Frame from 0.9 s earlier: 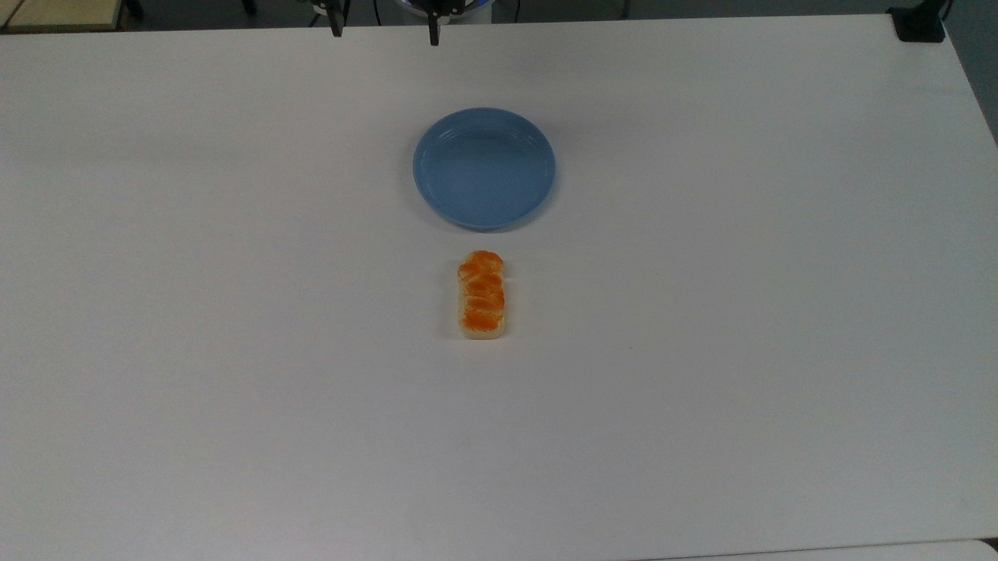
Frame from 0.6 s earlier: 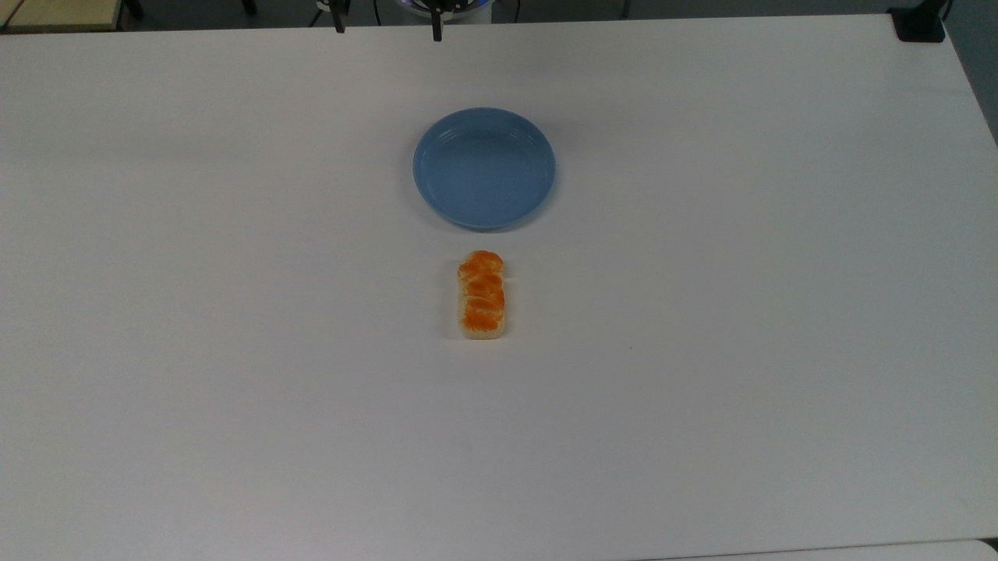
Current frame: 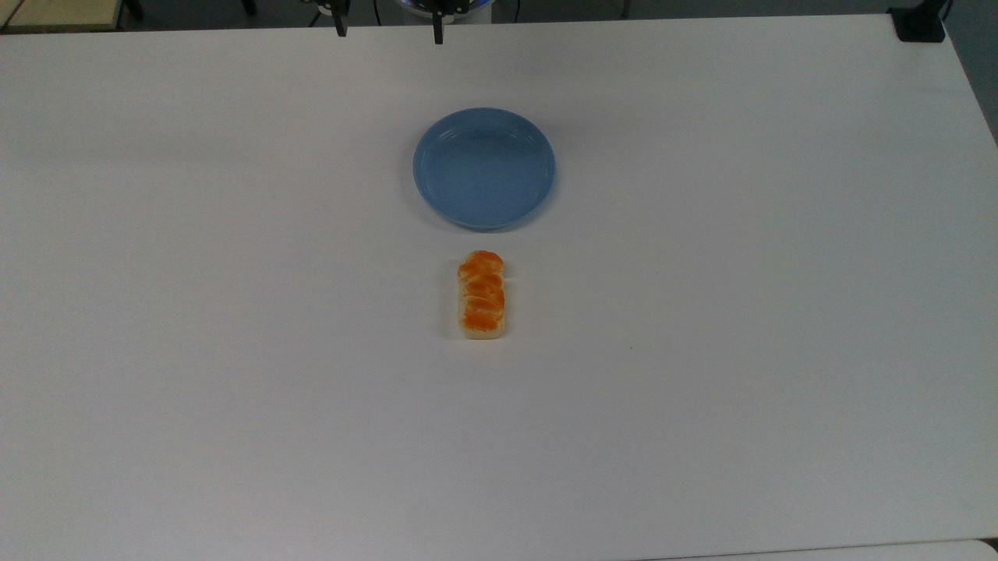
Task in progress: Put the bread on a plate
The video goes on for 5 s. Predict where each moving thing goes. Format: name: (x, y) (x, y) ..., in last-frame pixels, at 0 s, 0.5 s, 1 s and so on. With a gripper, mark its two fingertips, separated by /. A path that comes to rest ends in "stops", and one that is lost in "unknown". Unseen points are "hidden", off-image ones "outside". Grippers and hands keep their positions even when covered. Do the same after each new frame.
golden bread loaf: (482, 295) (482, 295) (482, 295) (482, 295) (482, 295) (484, 296) (477, 279) (469, 199) (489, 166) stops
gripper: (347, 33)/(433, 39) (357, 79)/(440, 82) (409, 175)/(486, 176) (440, 237)/(512, 239) (457, 278)/(524, 283) (462, 297)/(513, 301) (462, 289)/(494, 291) (455, 201)/(486, 201) (476, 172)/(506, 171) (461, 169)/(520, 166) (440, 113)/(514, 113)

